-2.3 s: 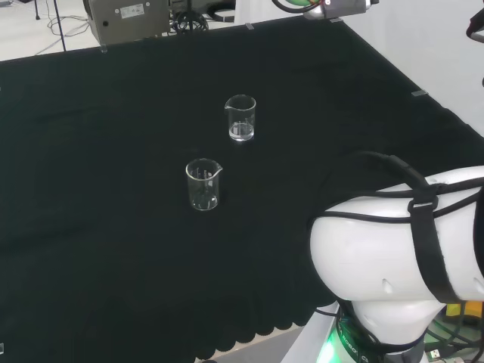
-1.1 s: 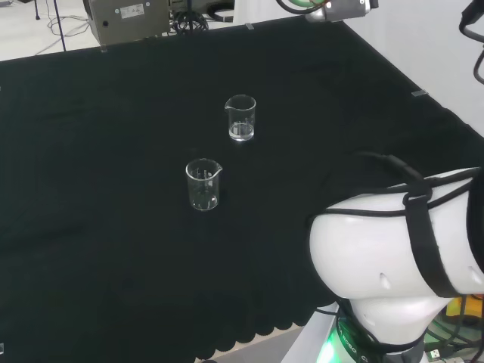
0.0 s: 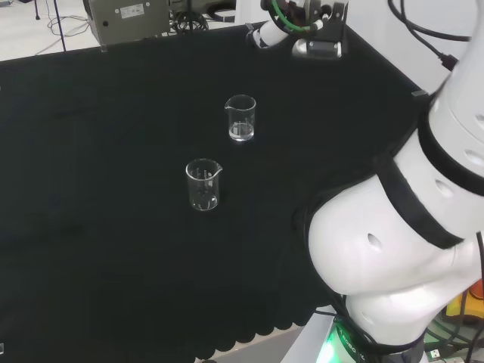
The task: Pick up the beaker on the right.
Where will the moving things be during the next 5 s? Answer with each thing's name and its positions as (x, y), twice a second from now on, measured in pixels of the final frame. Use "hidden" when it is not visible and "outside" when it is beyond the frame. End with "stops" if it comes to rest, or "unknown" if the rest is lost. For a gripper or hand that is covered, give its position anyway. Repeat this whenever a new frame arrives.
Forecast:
robot's hand: (260, 21) (266, 31) (244, 44) (257, 71) (253, 86) (251, 91) (249, 95) (244, 97) (243, 102) (247, 105) (240, 108)

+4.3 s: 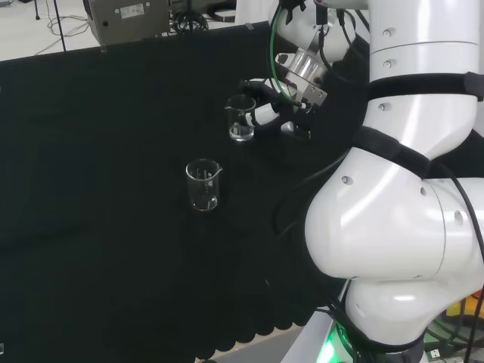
glass beaker with clear liquid: (241, 118) (240, 119) (238, 120) (237, 121) (237, 122) (238, 122) (239, 120) (242, 117) (246, 115) (238, 117) (229, 120)
robot's hand: (244, 104) (244, 107) (233, 113) (230, 111) (230, 112) (230, 113) (234, 112) (238, 114) (242, 112) (236, 114) (224, 116)

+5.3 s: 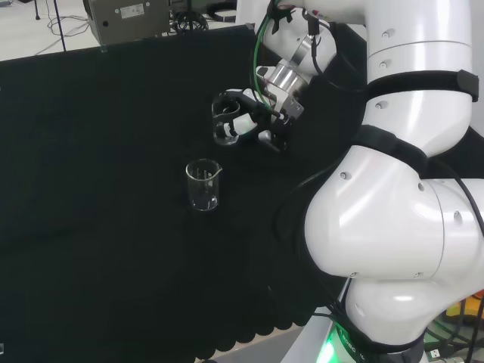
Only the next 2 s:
glass beaker with clear liquid: (225, 122) (223, 127) (229, 119) (241, 104) (251, 92)
robot's hand: (217, 116) (214, 123) (213, 120) (227, 92) (243, 89)

